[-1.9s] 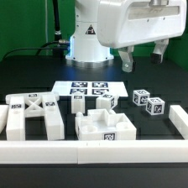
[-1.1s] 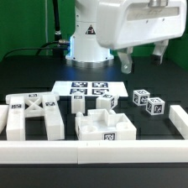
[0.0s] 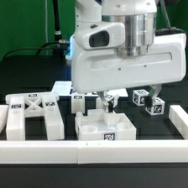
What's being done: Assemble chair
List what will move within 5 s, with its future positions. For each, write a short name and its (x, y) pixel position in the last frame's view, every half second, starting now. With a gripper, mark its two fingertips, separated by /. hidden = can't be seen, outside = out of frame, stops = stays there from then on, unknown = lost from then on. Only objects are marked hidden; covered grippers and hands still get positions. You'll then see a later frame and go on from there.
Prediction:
white chair seat: (105, 126) (105, 126) (105, 126) (105, 126) (105, 127) (113, 127) (137, 127) (148, 128) (152, 129) stops
gripper: (112, 114)/(145, 109) (112, 117)/(145, 112) (108, 132)/(139, 125) (105, 133)/(136, 127) (119, 130)/(129, 128) (133, 127)/(135, 127) (161, 128)/(162, 128) (175, 131)/(176, 131) (170, 133)/(176, 132) (150, 102)/(182, 98) (102, 85)/(133, 81)

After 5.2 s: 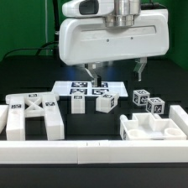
white chair leg: (107, 103) (107, 103) (107, 103) (107, 103) (107, 103) (107, 103) (107, 103) (107, 103) (107, 103) (108, 102) (120, 84)
gripper: (101, 86)/(133, 82) (78, 88)/(109, 85) (78, 89)/(109, 87) (83, 91)/(110, 93) (87, 91)/(114, 93) (88, 88)/(115, 91) (92, 91)/(120, 94) (94, 97)/(121, 101) (93, 99)/(119, 103) (100, 101)/(111, 103) (112, 85)/(125, 86)

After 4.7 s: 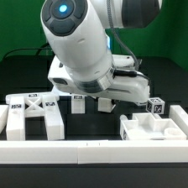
white chair leg: (108, 102) (128, 73) (134, 72) (143, 76) (150, 80) (157, 88) (172, 95) (179, 100) (178, 106) (177, 112) (177, 114)
gripper: (101, 100)/(113, 102) (122, 72)/(135, 72) (127, 72)/(142, 71) (132, 71)/(148, 70) (143, 72)/(160, 71) (154, 79)/(171, 78) (162, 86)/(178, 85) (172, 89)/outside (171, 96)/(186, 95) (170, 101)/(186, 100) (169, 104)/(185, 103)

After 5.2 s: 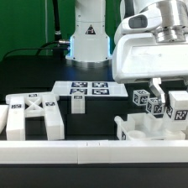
gripper: (169, 105)/(185, 104) (160, 102)/outside (162, 88)/outside (160, 96)/outside (160, 98)/outside (162, 103)/outside (159, 104)/outside (169, 103)/(185, 100) (166, 101)/(183, 100) (165, 99)/(182, 100) (169, 98)/(184, 102)

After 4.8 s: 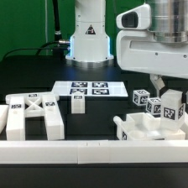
white chair seat: (149, 129) (155, 130) (160, 130) (162, 130) stops
white chair leg: (173, 113) (177, 114) (181, 115) (183, 116) (183, 116) (183, 116) (183, 116) (183, 116) stops
gripper: (167, 99)/(183, 101) (173, 99)/(184, 103) (186, 100)/outside (184, 96)/outside (175, 98)/outside (169, 100)/outside (167, 103)/outside (177, 103)/outside (177, 102)/outside (183, 102)/outside (182, 100)/outside

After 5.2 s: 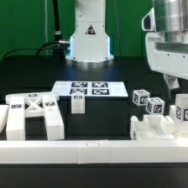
gripper: (178, 99)/outside (171, 100)/outside (171, 101)/outside (174, 102)/outside (180, 102)/outside (179, 101)/outside (180, 100)/outside (182, 101)/outside (178, 99)/outside (171, 100)/outside (170, 103)/outside

